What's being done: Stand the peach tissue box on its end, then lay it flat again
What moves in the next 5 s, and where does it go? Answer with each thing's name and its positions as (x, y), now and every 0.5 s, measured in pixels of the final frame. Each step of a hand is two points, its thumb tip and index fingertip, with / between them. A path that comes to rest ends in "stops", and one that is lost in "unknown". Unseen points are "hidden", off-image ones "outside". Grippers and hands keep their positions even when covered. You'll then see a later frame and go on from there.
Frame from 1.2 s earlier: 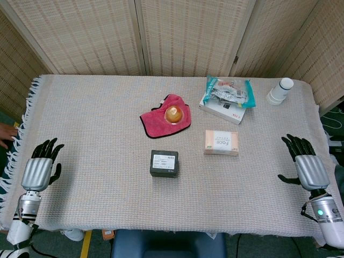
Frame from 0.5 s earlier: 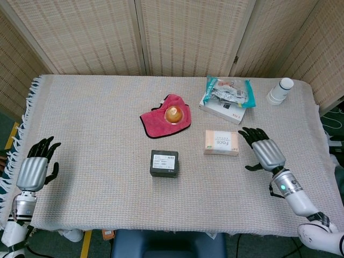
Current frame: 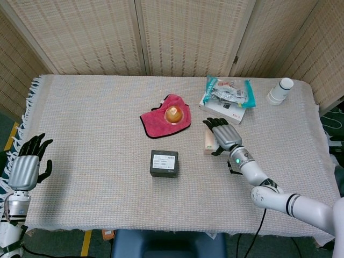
peach tissue box: (221, 143) (221, 143) (221, 142) (220, 137) (221, 135) (222, 142) (224, 145) (228, 146) stops
right robot hand: (212, 154)/(203, 121) (212, 154)/(205, 125) (211, 152)/(206, 129) (211, 145)/(211, 122) (219, 137)/(225, 115) (220, 146)/(224, 123) (222, 151)/(226, 127) (228, 155)/(231, 128) (229, 154)/(232, 121) (232, 153)/(234, 116) (237, 153)/(235, 115)

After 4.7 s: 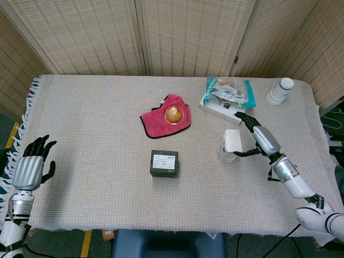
peach tissue box: (230, 146) (229, 146) (229, 146) (229, 146) (229, 145) (228, 142) (220, 124) (207, 133) (209, 137) (212, 142) (215, 144)
right robot hand: (233, 153)/(234, 114) (237, 154)/(232, 116) (231, 154)/(223, 119) (232, 155)/(225, 121) (231, 153)/(226, 125) (229, 149)/(227, 126) (228, 132)/(233, 109) (219, 140)/(221, 118) (220, 144)/(221, 122) (225, 151)/(224, 129) (229, 156)/(226, 124)

